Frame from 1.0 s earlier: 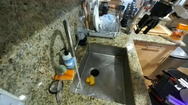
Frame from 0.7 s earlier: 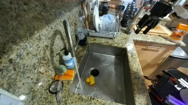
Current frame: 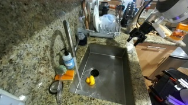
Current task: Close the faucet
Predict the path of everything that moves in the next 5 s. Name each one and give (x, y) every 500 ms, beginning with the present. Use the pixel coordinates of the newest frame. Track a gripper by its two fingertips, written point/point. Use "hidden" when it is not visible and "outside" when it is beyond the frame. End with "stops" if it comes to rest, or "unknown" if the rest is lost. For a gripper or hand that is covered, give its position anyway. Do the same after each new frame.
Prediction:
gripper: (134, 45)/(128, 41) (135, 44)/(128, 44) (138, 42)/(132, 47) (135, 44)/(131, 52) (131, 46)/(129, 56) (129, 41)/(128, 52) (121, 40)/(123, 51) (124, 37)/(126, 46) (114, 35)/(117, 45) (107, 30)/(110, 39) (99, 36)/(103, 45)

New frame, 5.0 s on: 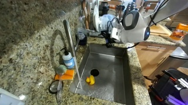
gripper: (99, 36)/(103, 45) (91, 37)/(95, 45) (83, 34)/(87, 44) (77, 31)/(81, 41) (80, 35)/(84, 44) (78, 31)/(82, 40) (78, 31)/(81, 40) (72, 33)/(76, 42) (69, 30)/(73, 40) (68, 24)/(69, 36) (67, 25)/(68, 37)

